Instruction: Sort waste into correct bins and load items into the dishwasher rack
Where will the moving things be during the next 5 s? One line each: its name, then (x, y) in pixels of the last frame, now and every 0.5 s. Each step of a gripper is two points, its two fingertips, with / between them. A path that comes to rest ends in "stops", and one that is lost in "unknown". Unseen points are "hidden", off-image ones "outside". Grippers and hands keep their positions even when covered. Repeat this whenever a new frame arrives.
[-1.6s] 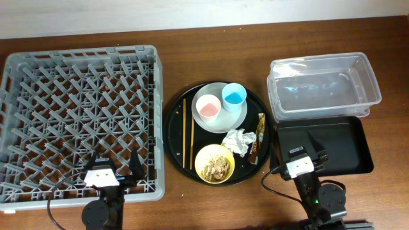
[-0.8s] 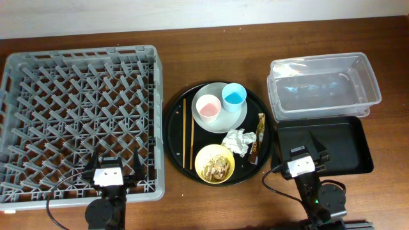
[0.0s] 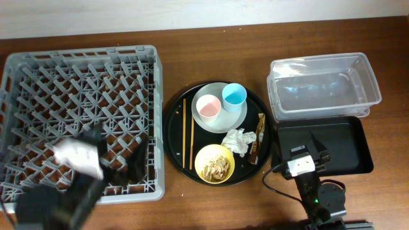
wooden chopstick: (184, 133) (184, 133) (184, 133) (169, 122) (153, 112) (149, 110) stops
wooden chopstick: (192, 135) (192, 135) (192, 135) (192, 135) (192, 135) (192, 135) (193, 134) (195, 133) (196, 133) (195, 133) (156, 118)
pink cup: (208, 108) (208, 108) (208, 108) (208, 108) (208, 108) (208, 108) (210, 109) (213, 111) (215, 112) stops
robot's left gripper: (103, 124)/(145, 137) (178, 128)/(184, 128) (183, 133)/(188, 133) (160, 105)/(160, 105) (143, 115)/(150, 115) (189, 123)/(195, 124) (190, 135)/(197, 136) (192, 135)/(192, 135) (174, 121)/(188, 121) (190, 135)/(199, 135) (172, 109)/(172, 109)

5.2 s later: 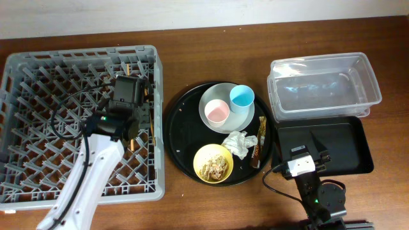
wooden chopstick: (130, 107) (140, 119) stops
crumpled white napkin: (239, 144) (239, 144) (239, 144) (239, 144) (239, 144) (302, 99) stops
brown and gold wrapper: (259, 142) (259, 142) (259, 142) (259, 142) (259, 142) (259, 142) (259, 142) (259, 142) (270, 96) hidden (313, 89)
robot's left gripper: (130, 111)/(130, 111) (123, 111)/(139, 110) (137, 108)/(169, 106) stops
robot's right gripper: (276, 144)/(309, 133) (276, 144)/(309, 133) (278, 148)/(314, 133) (224, 140)/(256, 136) (225, 143)/(248, 142) (305, 88)/(308, 89) (277, 129)/(305, 143) (251, 146)/(268, 149) (258, 129)/(258, 129) (286, 100)/(315, 114) (186, 195)/(197, 182)

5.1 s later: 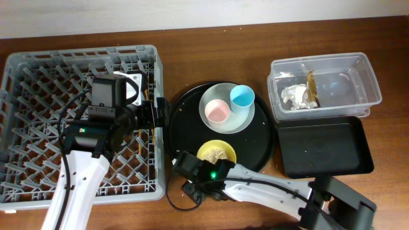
yellow bowl: (217, 159) (222, 154) (224, 156) (269, 132) (329, 132) (322, 127) (311, 137) (245, 152) (206, 161) stops
rice and food scraps: (216, 162) (222, 158) (224, 159) (271, 136) (333, 149) (322, 152) stops
robot's left gripper: (138, 107)/(170, 106) (138, 107)/(170, 106) (138, 107)/(170, 106) (138, 107)/(170, 106) (138, 107)/(170, 106) (138, 107)/(170, 106) (138, 107)/(170, 106) (138, 107)/(170, 106) (154, 103)/(178, 103) (205, 114)/(217, 117) (204, 96)/(204, 96)
robot's right gripper: (189, 193)/(200, 180) (195, 174)/(207, 164) (210, 171)/(211, 170) (254, 133)/(254, 133) (327, 127)/(327, 127) (338, 123)/(338, 123) (314, 120)/(314, 120) (195, 164)/(203, 160) (260, 126)/(292, 128) stops

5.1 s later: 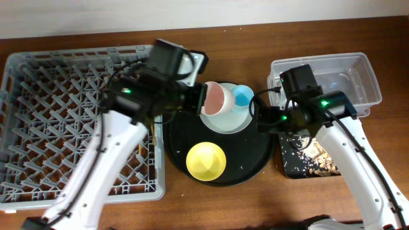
pink cup: (217, 99) (212, 103) (209, 97) (186, 96) (152, 96) (138, 96) (138, 96) (138, 96) hidden (138, 96) (138, 96)
blue cup: (242, 98) (242, 98) (242, 98) (242, 98) (242, 98) (243, 98) (245, 93) (228, 86) (197, 86) (153, 118) (139, 138)
robot's left gripper: (205, 96)/(205, 96) (204, 98)/(204, 98) (179, 87)/(188, 91) (60, 120)/(94, 106) (58, 121)/(93, 106) (58, 121)/(92, 106) (58, 121)/(92, 107) (205, 93)/(211, 112) (215, 95)/(216, 109) (114, 137)/(134, 132) (118, 145)/(148, 137)
robot's right gripper: (259, 125)/(292, 127) (227, 117)/(219, 94) (212, 104)/(214, 99) (133, 94)/(148, 85) (131, 103)/(158, 87) (238, 100)/(252, 94) (235, 85)/(236, 85) (236, 95)/(236, 95) (223, 111)/(223, 102) (238, 115)/(254, 94) (238, 115)/(254, 94)

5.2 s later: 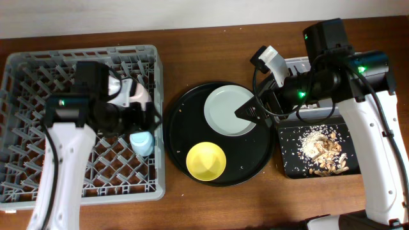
yellow bowl: (206, 161) (206, 161) (209, 159) (213, 156) (211, 144) (207, 113) (202, 83) (136, 60) (119, 72) (110, 82) (110, 82)
robot's left gripper: (132, 125)/(162, 120) (216, 157)/(227, 161) (222, 166)/(224, 167) (180, 127)/(195, 128) (234, 151)/(248, 158) (230, 167)/(237, 171) (239, 135)/(239, 135) (131, 50)/(131, 50) (74, 77)/(69, 62) (233, 110)/(262, 124) (252, 122)/(252, 122)
robot's right gripper: (238, 115)/(254, 94) (237, 115)/(254, 94) (237, 115)/(254, 94) (238, 115)/(254, 94) (387, 92)/outside (399, 106)/outside stops

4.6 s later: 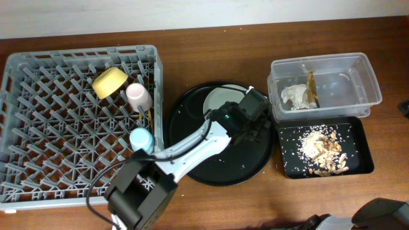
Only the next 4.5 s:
grey plate: (231, 111) (228, 109) (157, 102) (112, 96) (108, 101) (110, 117) (114, 122) stops
robot's left gripper: (236, 113)/(263, 127) (251, 123)/(251, 123) (119, 75)/(119, 75) (99, 83)/(99, 83) (103, 86)/(103, 86) (113, 98)/(124, 91) (113, 88)/(146, 87) (122, 88)/(155, 89) stops
robot's right gripper: (399, 107)/outside (399, 107)/outside (399, 107)/outside (399, 107)/outside (399, 107)/outside (399, 107)/outside (399, 107)/outside (259, 129)/(288, 104) (287, 138)/(331, 124) (274, 144)/(307, 134)

